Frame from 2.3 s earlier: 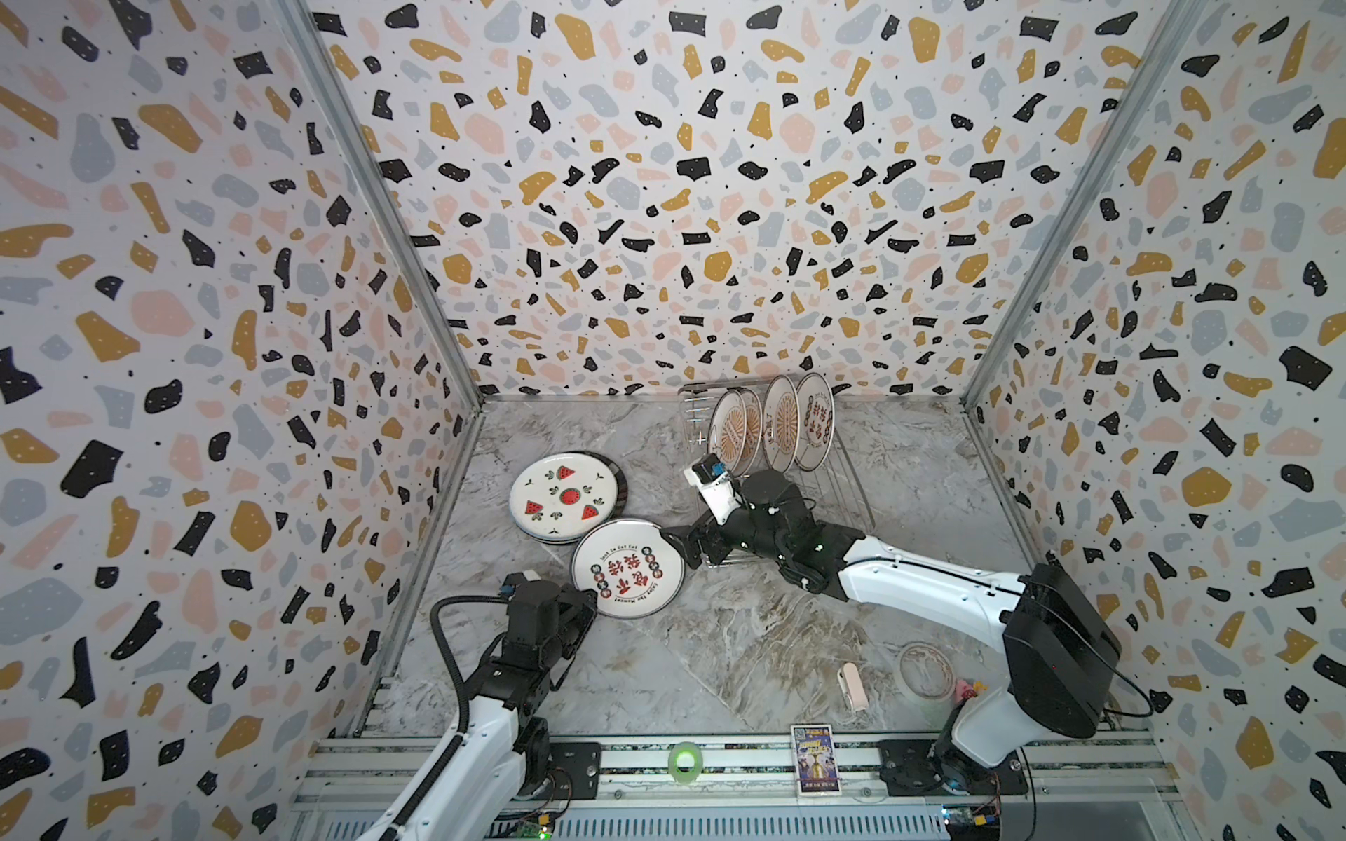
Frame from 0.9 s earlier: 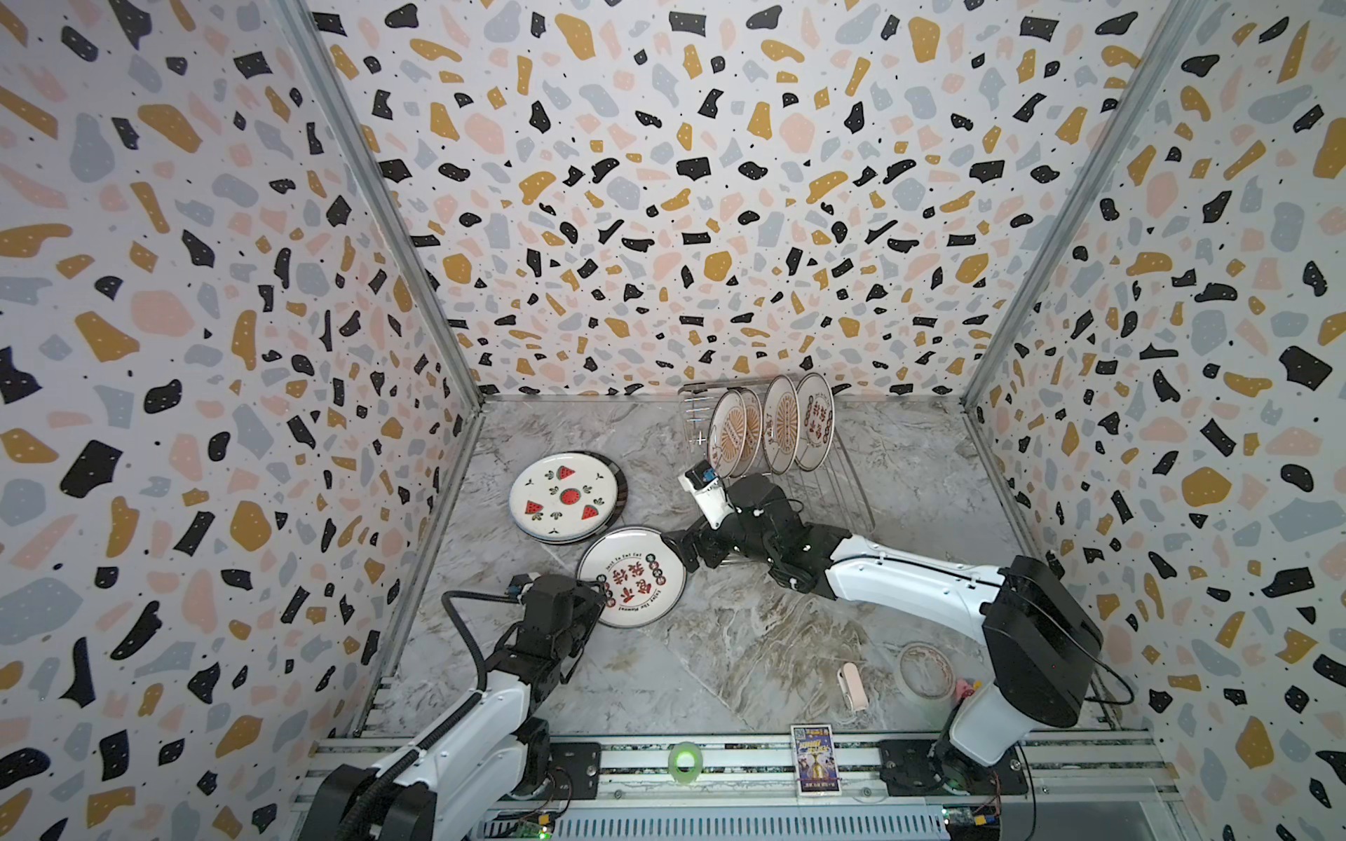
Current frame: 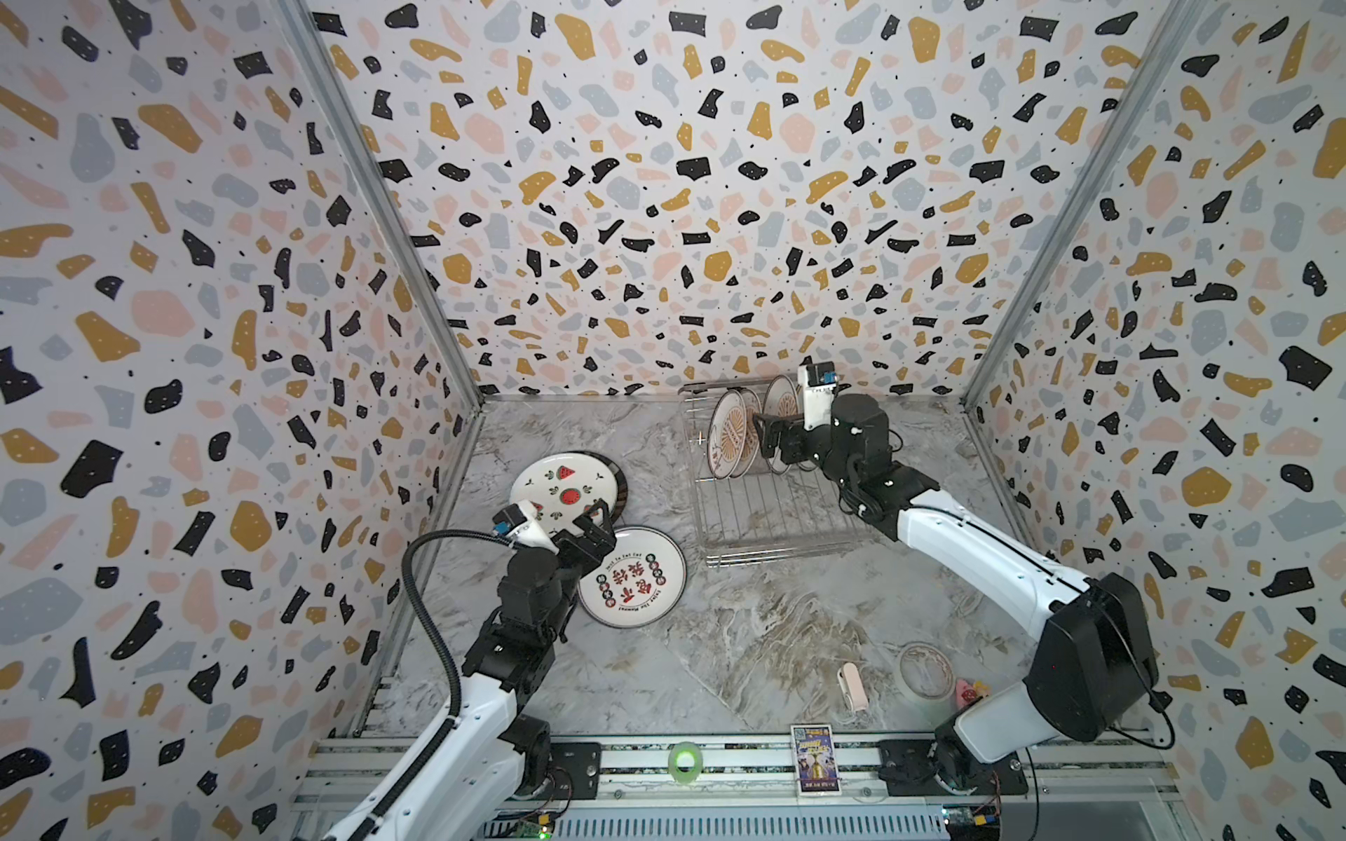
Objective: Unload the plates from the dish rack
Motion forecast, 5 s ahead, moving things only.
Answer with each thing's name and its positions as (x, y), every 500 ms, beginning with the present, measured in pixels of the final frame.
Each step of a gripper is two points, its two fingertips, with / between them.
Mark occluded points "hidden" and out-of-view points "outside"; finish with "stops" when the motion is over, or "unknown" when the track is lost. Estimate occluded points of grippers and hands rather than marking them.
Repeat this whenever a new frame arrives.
white plate with orange sunburst: (780, 423) (780, 423) (780, 423) (780, 423) (780, 423) (780, 423) (782, 404) (805, 425) (827, 444) (793, 473) (765, 502)
robot's left gripper: (568, 531)/(604, 504) (642, 479)/(683, 478) (659, 482)/(701, 483) (668, 480)/(710, 481) (672, 480)/(713, 482) (673, 480)/(714, 481) (671, 477)/(712, 478) (660, 476)/(701, 477) (654, 484)/(694, 487) (665, 503)/(699, 511) (682, 514)/(706, 527)
robot's right gripper: (752, 418)/(801, 409) (783, 388)/(811, 387) (786, 394)/(803, 393) (790, 398)/(800, 397) (793, 399)/(798, 398) (790, 399)/(795, 398) (806, 379)/(811, 378) (828, 405)/(834, 404) (857, 426)/(863, 426) (830, 450)/(833, 449) (804, 470)/(807, 468)

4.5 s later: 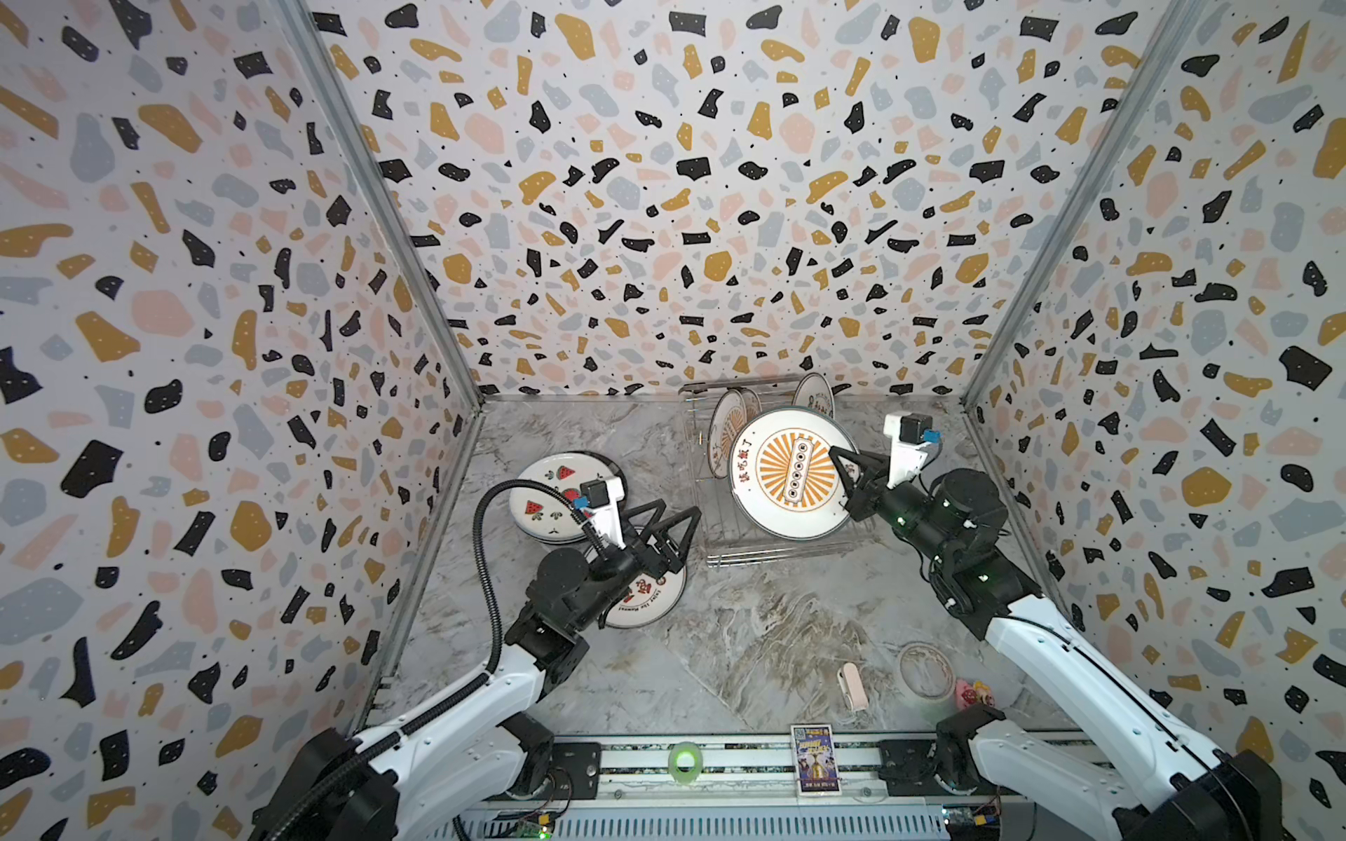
white plate with orange sunburst: (793, 473) (765, 502) (759, 509) (751, 511) (751, 515) (713, 497) (650, 490) (635, 517) (627, 555) (627, 568) (629, 570)
robot's left gripper: (665, 503)/(699, 512) (683, 514)/(706, 527) (702, 522)/(710, 527) (703, 524)/(705, 525) (702, 528)/(704, 528) (663, 512)/(664, 512) (612, 522)/(614, 521) (600, 550)/(602, 548) (594, 586)/(596, 584) (598, 601)/(599, 598) (600, 606)/(603, 599)
robot's right gripper: (830, 451)/(833, 449) (804, 470)/(807, 468) (794, 476)/(795, 473) (782, 478)/(784, 475) (768, 489)/(791, 462) (756, 482)/(788, 457) (722, 487)/(759, 459) (692, 499)/(732, 469) (665, 526)/(701, 489) (650, 538)/(685, 499) (648, 544)/(684, 505)

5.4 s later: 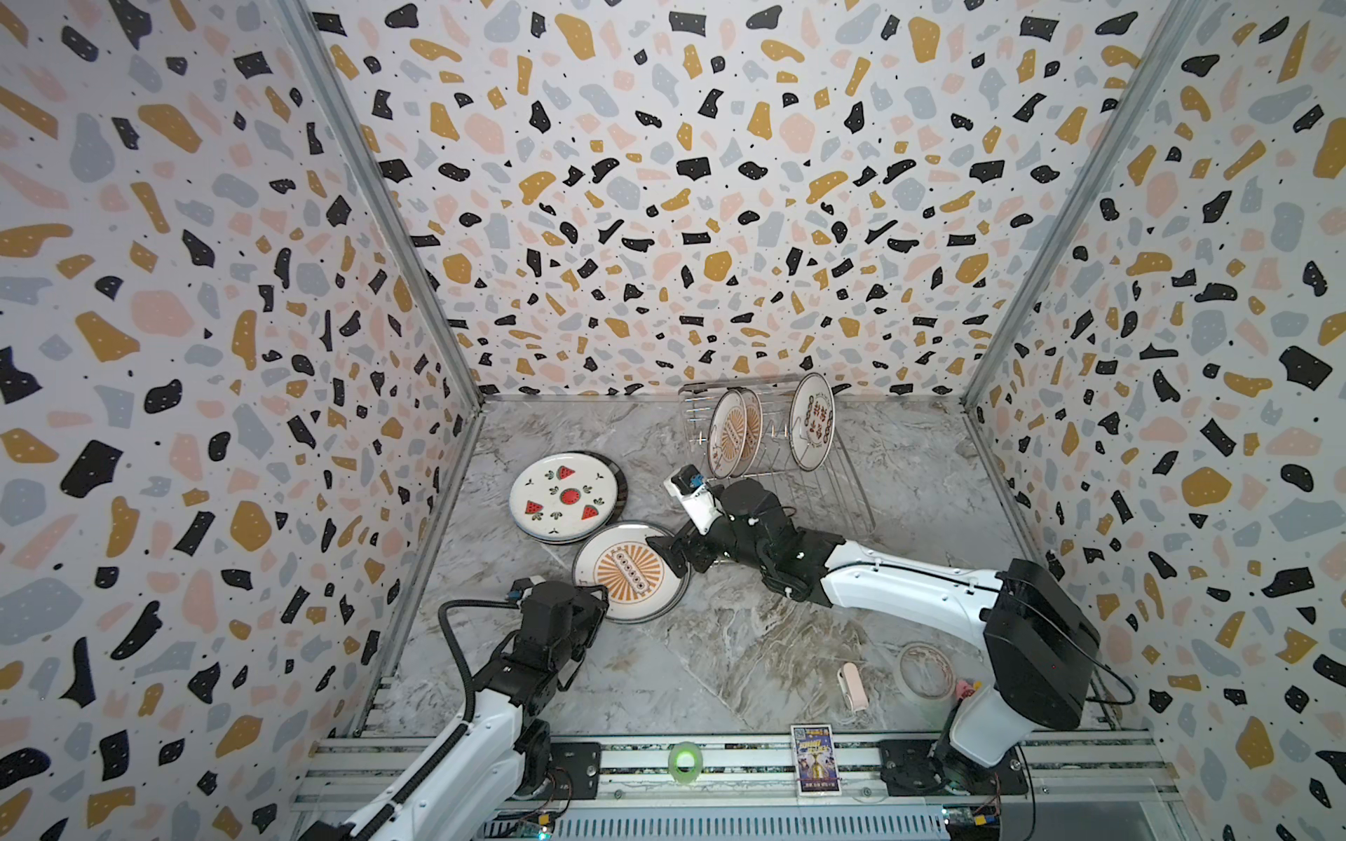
robot's left gripper: (595, 607)/(603, 589) (578, 608)/(590, 583) (562, 610)/(575, 588) (557, 573)/(586, 535) (614, 511)/(654, 505) (652, 493)/(697, 498) (665, 493)/(710, 498) stops
robot's right gripper: (647, 542)/(684, 502) (650, 537)/(689, 499) (653, 533)/(693, 496) (712, 466)/(760, 444) (807, 401)/(859, 402) (815, 398)/(848, 400) (825, 402)/(844, 403) (826, 401)/(838, 401) (827, 403)/(834, 402) (826, 402)/(830, 402) (835, 397)/(840, 396)

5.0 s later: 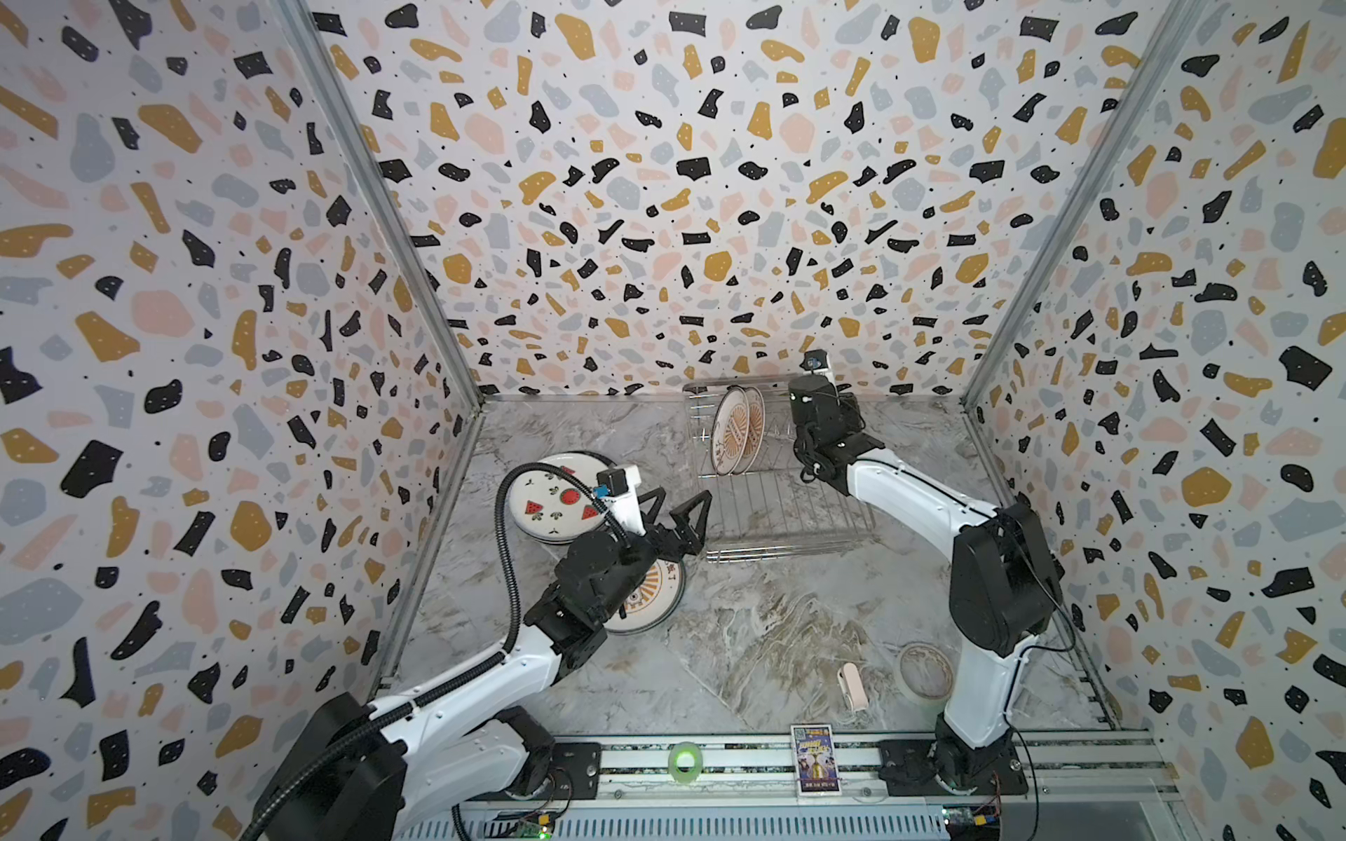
white plate with red characters: (812, 412) (808, 430) (803, 449) (799, 467) (773, 480) (748, 494) (741, 498) (740, 497) (734, 500) (675, 490) (648, 505)
robot's left gripper: (665, 490)/(709, 495) (662, 490)/(706, 495) (657, 491)/(702, 495) (673, 498)/(713, 506) (697, 515)/(721, 518) (694, 518)/(715, 518) (694, 521)/(715, 520) (702, 519)/(706, 518) (693, 519)/(695, 519) (642, 517)/(644, 516) (616, 534)/(617, 533)
robot's right gripper: (835, 397)/(840, 396) (838, 391)/(843, 390) (859, 418)/(864, 418) (837, 446)/(841, 446) (800, 455)/(802, 455) (780, 463)/(782, 463) (772, 470)/(774, 469) (770, 471)/(772, 470) (750, 479)/(766, 467) (719, 493)/(749, 468) (681, 498)/(718, 461)

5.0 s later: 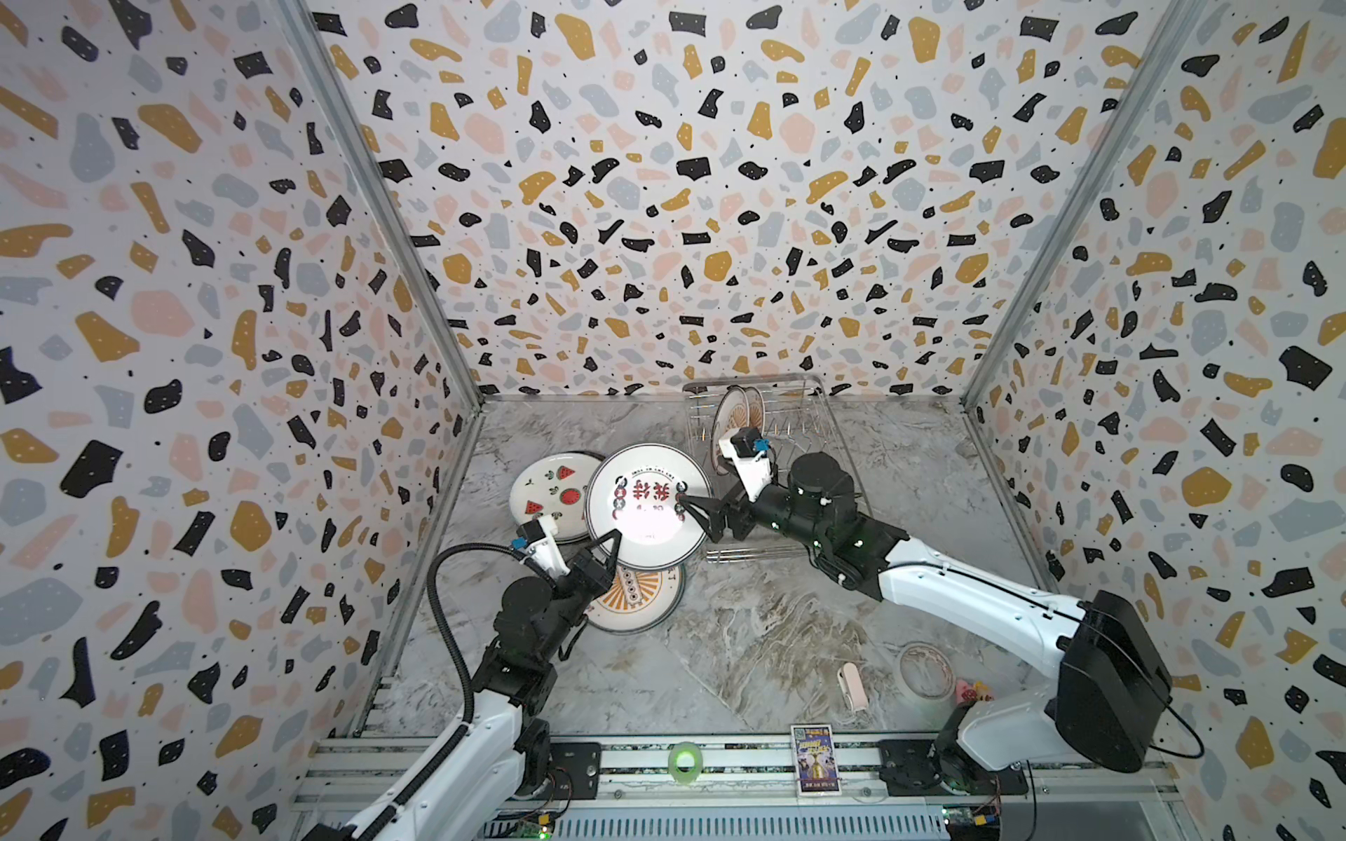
white plate with red characters: (648, 505) (637, 528) (627, 550) (620, 565) (618, 570) (616, 576) (624, 578) stops
robot's left gripper: (616, 534)/(617, 533) (608, 556)/(609, 554) (592, 577)/(594, 575) (589, 592)/(590, 589) (587, 594)/(593, 587) (574, 597)/(587, 584) (565, 602)/(590, 578) (563, 597)/(588, 574) (570, 545)/(607, 525) (614, 511)/(652, 504) (637, 501)/(679, 496)
robot's right gripper: (681, 498)/(718, 461) (661, 519)/(697, 480) (653, 530)/(688, 489) (636, 550)/(668, 504) (635, 548)/(669, 501) (636, 545)/(672, 499) (637, 546)/(672, 499) (640, 534)/(679, 490) (708, 441)/(757, 421) (729, 402)/(762, 394) (734, 404)/(755, 400)

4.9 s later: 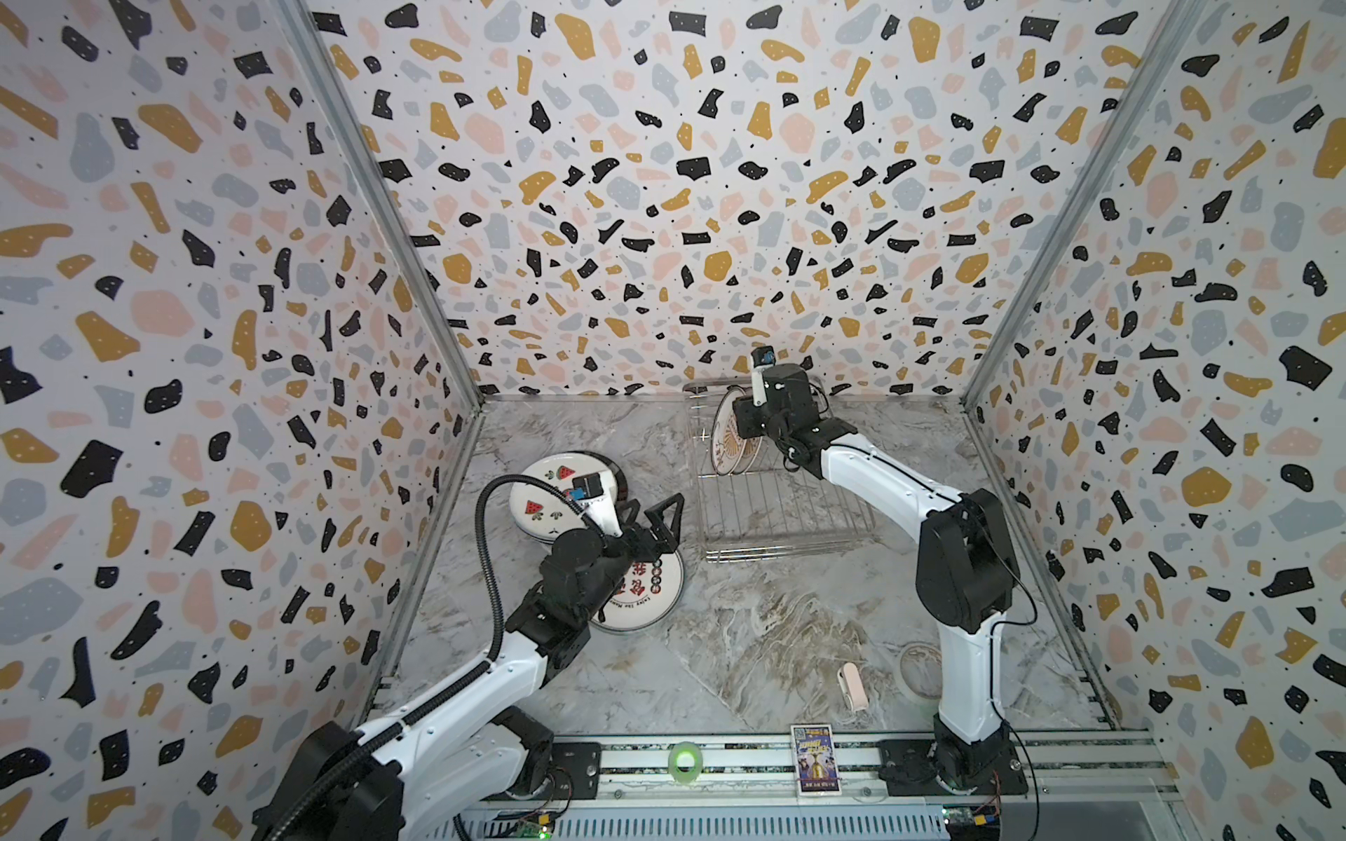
white plate with orange sunburst: (728, 431) (728, 431) (728, 431) (728, 431) (726, 428) (724, 421) (725, 418) (733, 428) (752, 460) (748, 485) (739, 496)
robot's left gripper: (637, 501)/(679, 497) (641, 504)/(684, 498) (644, 502)/(686, 496) (644, 501)/(686, 495) (644, 498)/(685, 493) (643, 499)/(684, 492) (642, 502)/(682, 494) (636, 501)/(674, 494) (632, 511)/(670, 507) (666, 513)/(700, 518) (688, 516)/(708, 520)
robot's right gripper: (734, 404)/(756, 400) (737, 403)/(753, 401) (733, 410)/(746, 409) (736, 418)/(747, 417) (736, 415)/(742, 414) (738, 410)/(743, 410) (743, 401)/(749, 400) (752, 410)/(758, 409) (776, 445)/(781, 444) (770, 466)/(772, 465) (761, 472)/(763, 470)

